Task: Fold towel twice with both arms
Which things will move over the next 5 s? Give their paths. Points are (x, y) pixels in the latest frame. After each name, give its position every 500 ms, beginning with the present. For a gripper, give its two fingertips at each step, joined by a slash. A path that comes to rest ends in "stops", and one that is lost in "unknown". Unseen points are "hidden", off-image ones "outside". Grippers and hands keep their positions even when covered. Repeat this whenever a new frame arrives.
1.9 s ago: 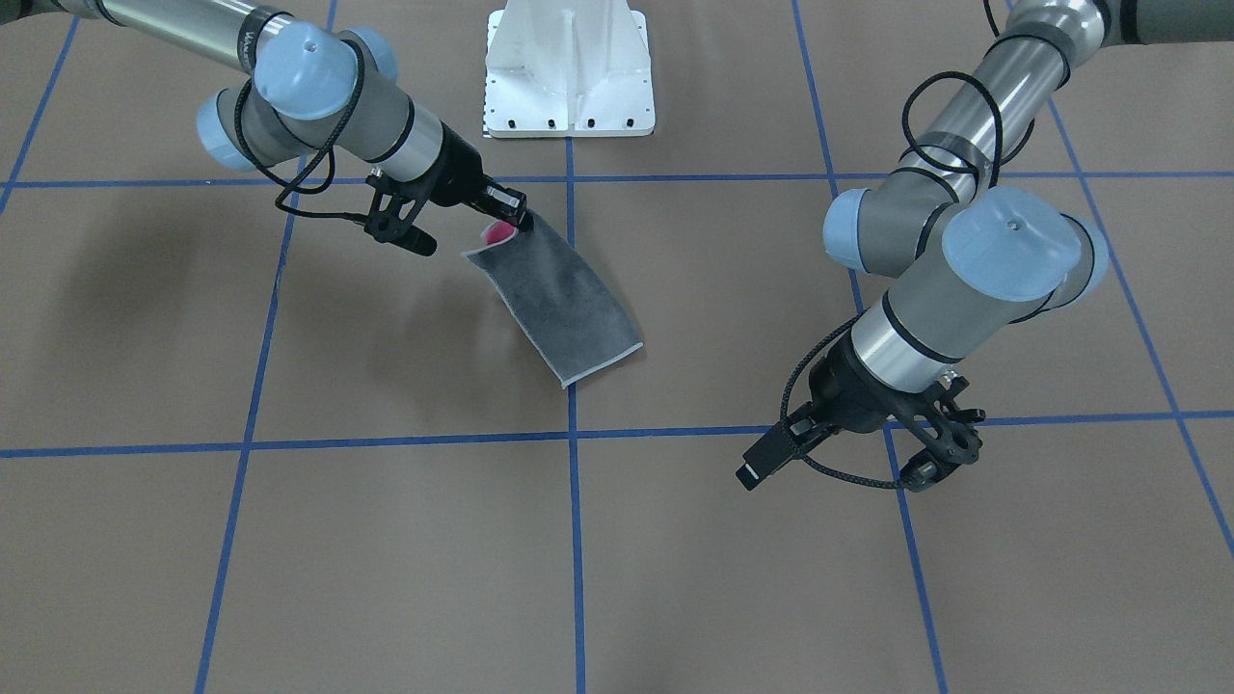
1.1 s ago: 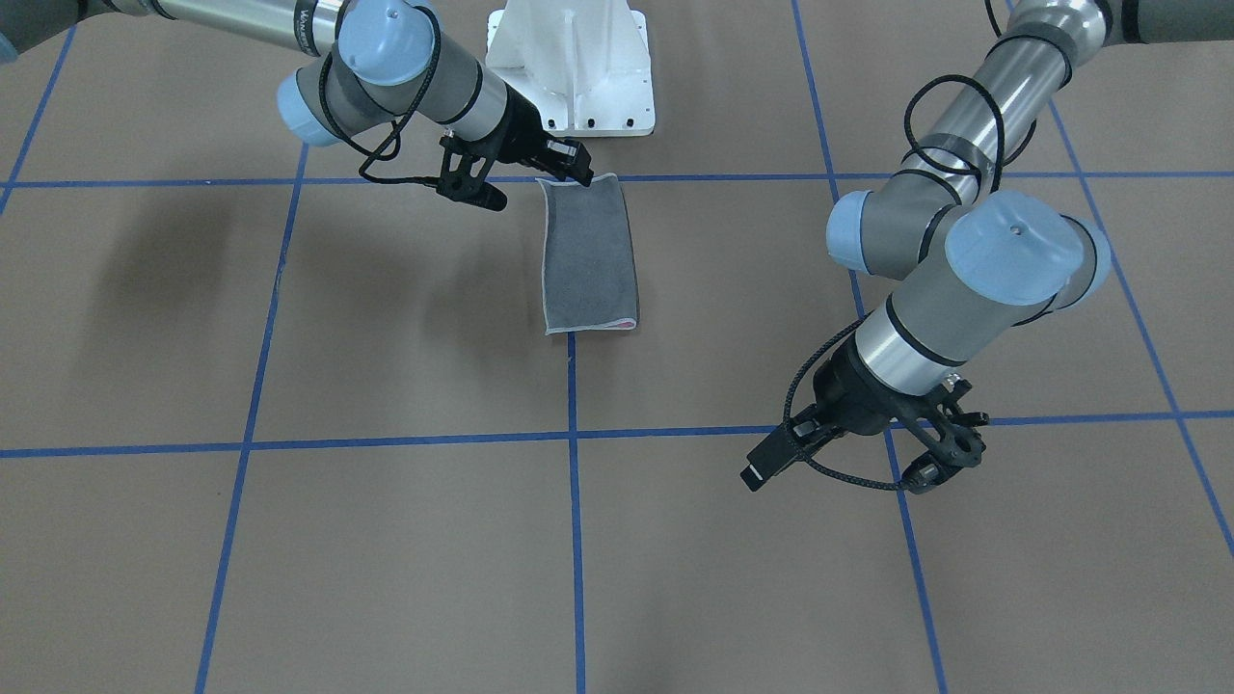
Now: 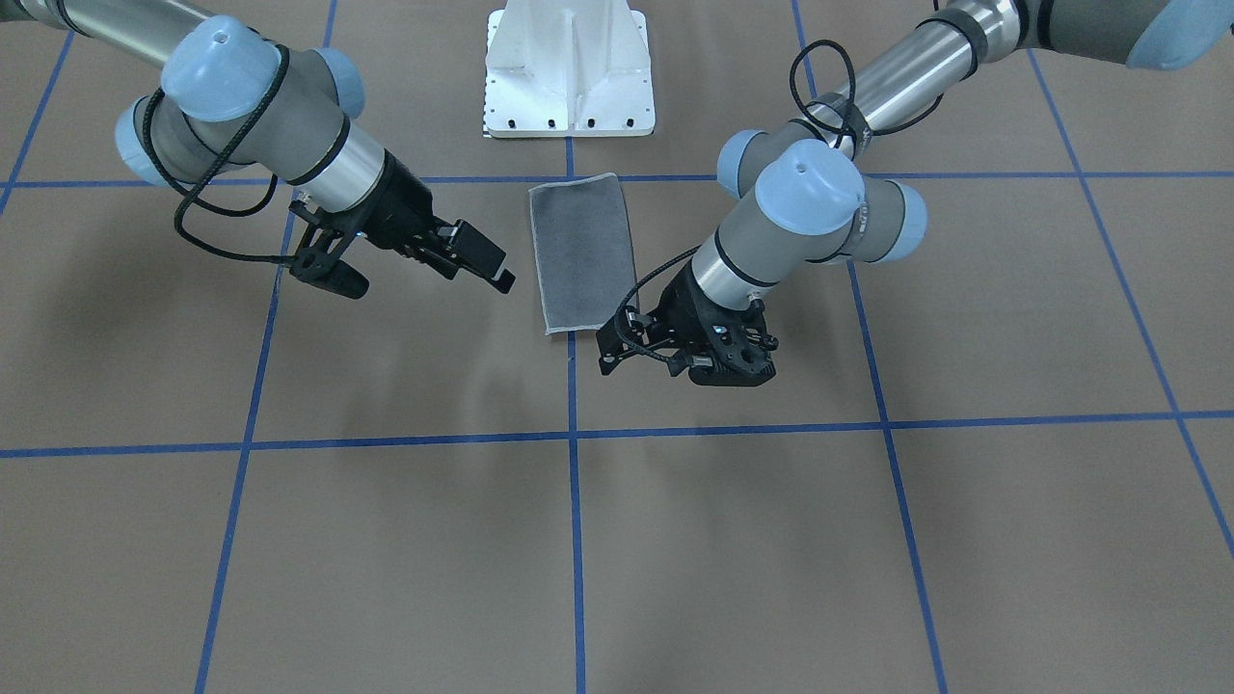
grey and pink towel: (584, 254) (584, 254) (584, 254) (584, 254) (583, 255) (576, 256) (568, 265) (566, 306) (565, 350) (566, 364) (568, 365)
robot's left gripper: (669, 373)/(606, 371) (679, 357)/(619, 343) (665, 341)/(610, 326) (641, 329)/(605, 319) (631, 322)/(603, 314) (607, 316)/(604, 315) (576, 314)/(575, 314) (568, 353)/(567, 352) (571, 405)/(570, 405) (600, 441)/(561, 436) (632, 431)/(560, 426)
robot's right gripper: (510, 286)/(460, 274) (465, 313)/(412, 302) (447, 321)/(395, 311) (439, 324)/(387, 312) (431, 327)/(379, 314) (429, 327)/(377, 314) (423, 329)/(372, 315) (411, 329)/(361, 315) stops

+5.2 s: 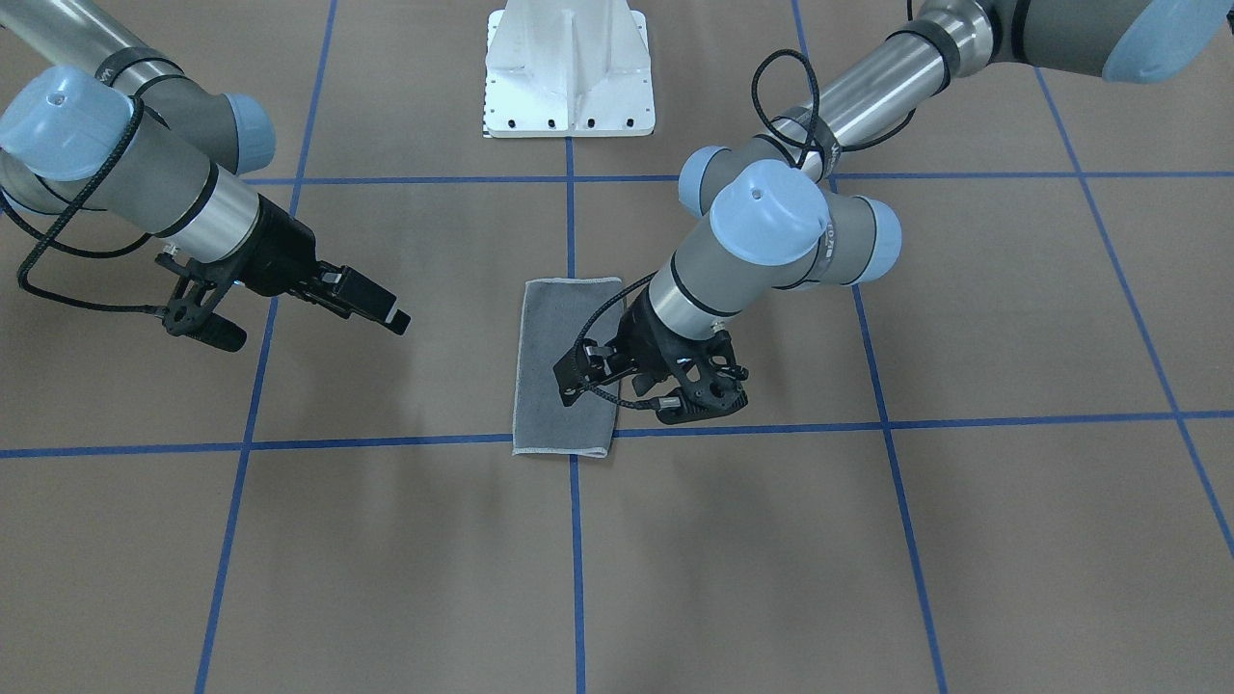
robot's left gripper: (632, 397)/(564, 403) (647, 338)/(598, 364) (615, 300)/(576, 329) (602, 259)/(561, 288) (610, 255)/(571, 283) (612, 264)/(574, 292) (615, 275)/(578, 301) (612, 282)/(578, 305) (610, 284)/(579, 305) (601, 289)/(583, 301) (583, 289)/(582, 290)

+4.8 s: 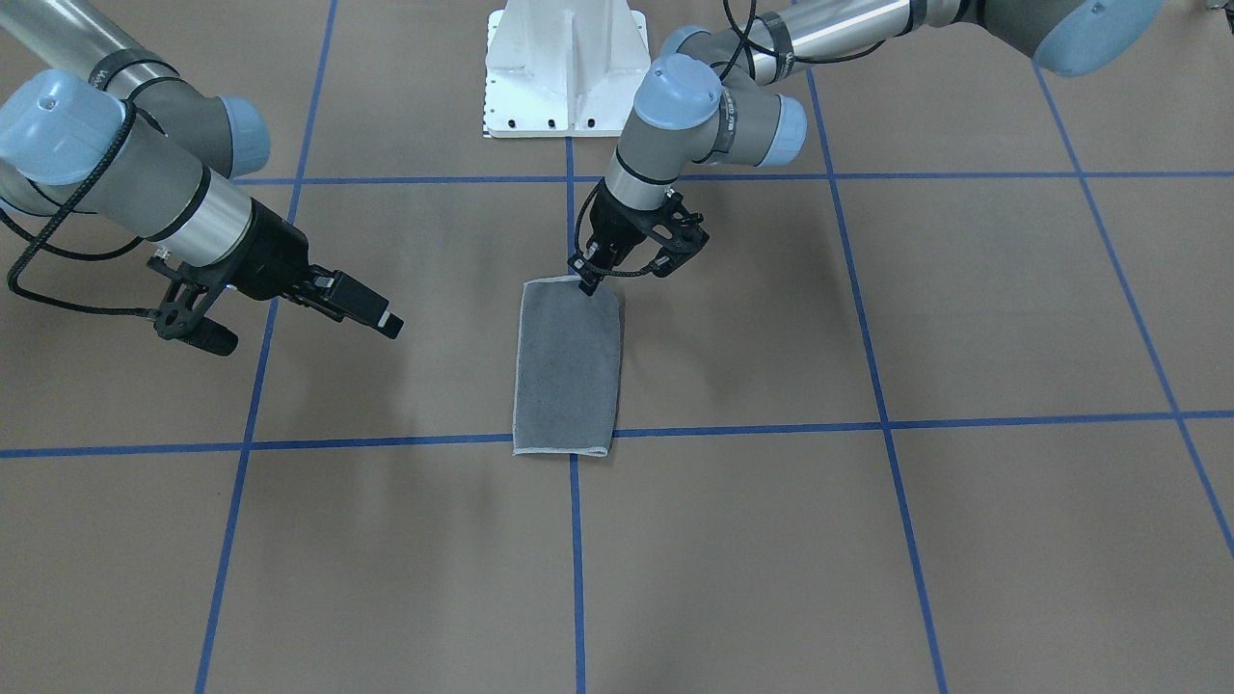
grey and pink towel: (569, 366) (567, 373) (568, 395) (568, 418) (565, 436) stops
robot's left gripper: (587, 291)/(585, 293) (583, 293)/(582, 294) (586, 325)/(585, 326) (562, 372)/(560, 373) (554, 417)/(553, 418) (558, 431)/(557, 432) (560, 438)/(560, 440) (566, 443)/(558, 451) (584, 434)/(543, 476) (647, 440)/(602, 485) (837, 417)/(791, 447)
robot's right gripper: (399, 332)/(349, 317) (397, 331)/(347, 317) (396, 329)/(345, 317) (395, 329)/(344, 317) (393, 332)/(342, 319) (393, 332)/(342, 320) (393, 332)/(342, 320) (392, 333)/(341, 320) (395, 332)/(344, 319) (416, 337)/(362, 327) (487, 370)/(428, 363)

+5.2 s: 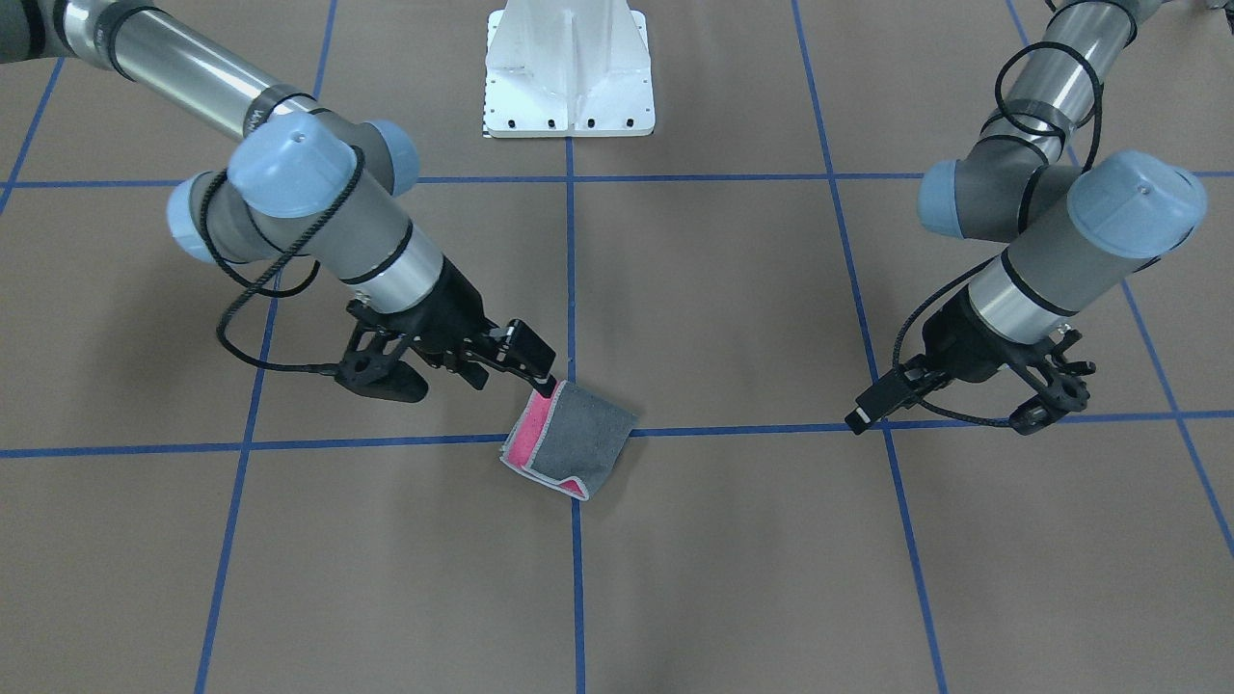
robot's left gripper: (895, 405)/(849, 428) (920, 403)/(874, 425) stops
robot's right gripper: (545, 391)/(483, 384) (614, 425)/(552, 417) (609, 450)/(586, 446) (597, 462)/(597, 462) (590, 476)/(590, 476) (597, 488)/(597, 488) (603, 492)/(603, 492) (618, 488)/(618, 488) (634, 463)/(634, 463) (615, 448)/(615, 448) (620, 430)/(620, 430)

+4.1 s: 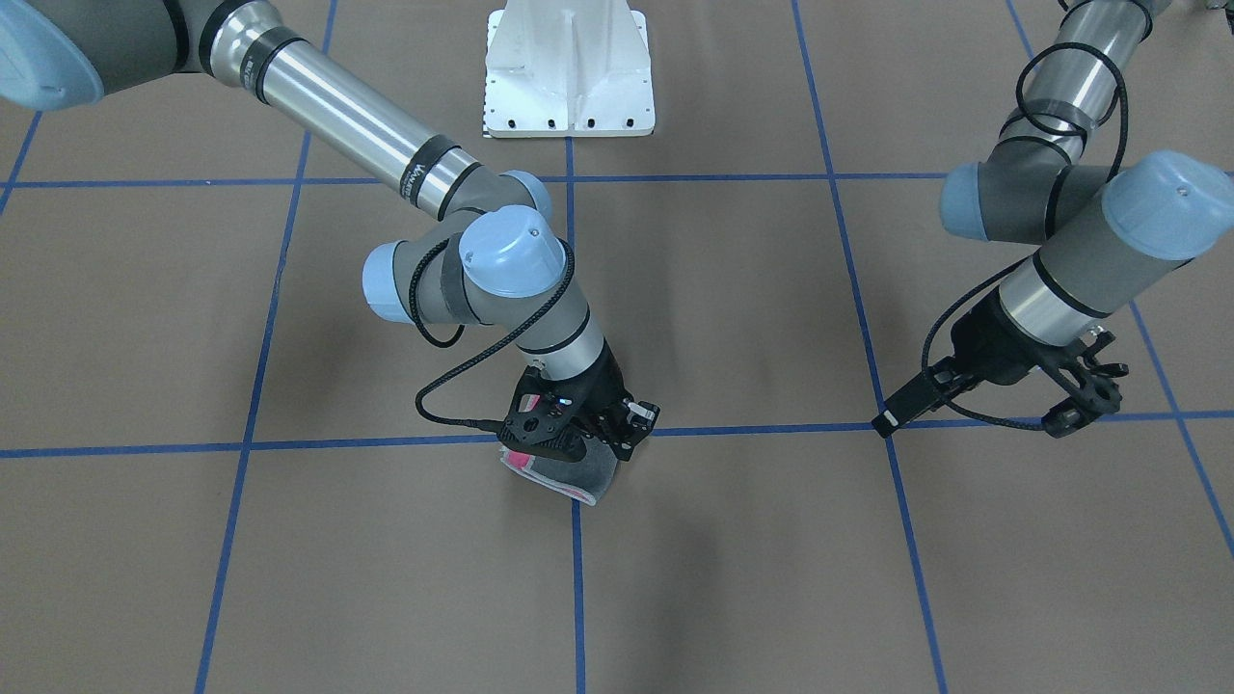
robot's left gripper: (924, 407)/(878, 430) (923, 407)/(878, 430) (927, 408)/(882, 432) (934, 410)/(889, 434) (934, 410)/(889, 434) (946, 405)/(899, 425) (1104, 393)/(1044, 396) outside outside outside outside
robot's right gripper: (629, 456)/(629, 456) (615, 443)/(615, 443) (622, 426)/(622, 426) (629, 421)/(629, 421) (643, 408)/(622, 404) (514, 391)/(449, 382) (257, 411)/(172, 414) outside outside outside outside

